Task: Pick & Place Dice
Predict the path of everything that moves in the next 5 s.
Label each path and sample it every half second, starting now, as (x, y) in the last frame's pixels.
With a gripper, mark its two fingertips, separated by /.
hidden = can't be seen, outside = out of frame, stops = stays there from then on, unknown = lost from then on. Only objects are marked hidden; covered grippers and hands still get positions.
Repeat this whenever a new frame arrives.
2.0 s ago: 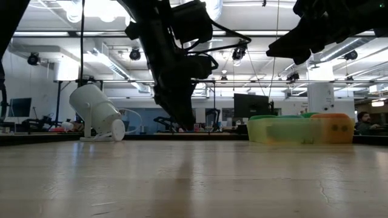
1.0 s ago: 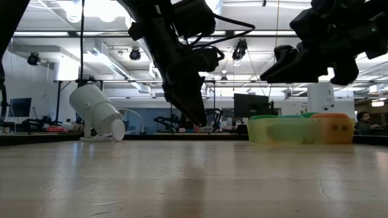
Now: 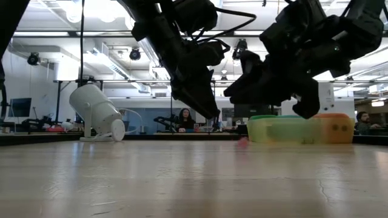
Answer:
pink die: (243, 143) (319, 149) (321, 149) (322, 150) (322, 150) (322, 150) (321, 148) (318, 145) (315, 142) (312, 129) (304, 101)
robot's left gripper: (210, 117)/(215, 115) (203, 119)/(207, 117) (198, 91)/(200, 89) (198, 77)/(200, 74) stops
robot's right gripper: (230, 99)/(225, 94) (237, 89)/(231, 85) (290, 66)/(280, 67) (333, 87)/(321, 91) (335, 137)/(322, 136) (330, 144)/(318, 142) (328, 155)/(317, 152) (324, 153)/(320, 152) (319, 148)/(315, 147) (314, 133)/(310, 133) (307, 104)/(304, 104)

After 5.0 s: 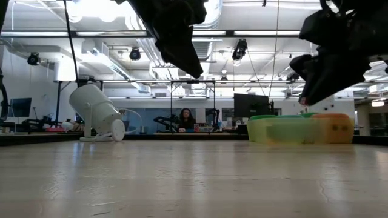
pink die: (304, 101) (296, 82) (286, 90) (285, 102) (282, 114) hidden hidden hidden hidden hidden hidden
robot's left gripper: (198, 76)/(200, 73) (198, 76)/(200, 72) (198, 75)/(200, 72) (199, 75)/(201, 72) (199, 75)/(201, 72) (199, 75)/(201, 72) (199, 75)/(201, 72) (198, 75)/(201, 71) (197, 54)/(198, 53) (182, 34)/(182, 34) (136, 21)/(136, 21)
robot's right gripper: (307, 104)/(304, 104) (296, 85)/(295, 85) (284, 93)/(285, 92) (286, 104)/(287, 104) (281, 118)/(282, 118) (273, 122)/(277, 121) (269, 125)/(276, 124) (271, 108)/(277, 108) (271, 70)/(271, 70) (287, 27)/(287, 27) (315, 2)/(315, 2)

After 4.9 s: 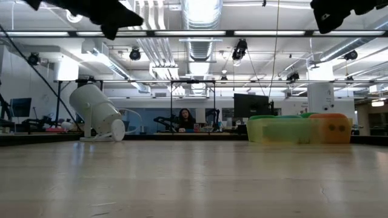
robot's left gripper: (146, 23)/(146, 22) (113, 20)/(113, 20) (101, 19)/(101, 19) (94, 23)/(94, 23) (91, 28)/(91, 28) (95, 50)/(95, 50) stops
robot's right gripper: (312, 6)/(312, 6) outside outside (337, 0)/(337, 0) (334, 9)/(334, 9) (329, 35)/(329, 35) stops

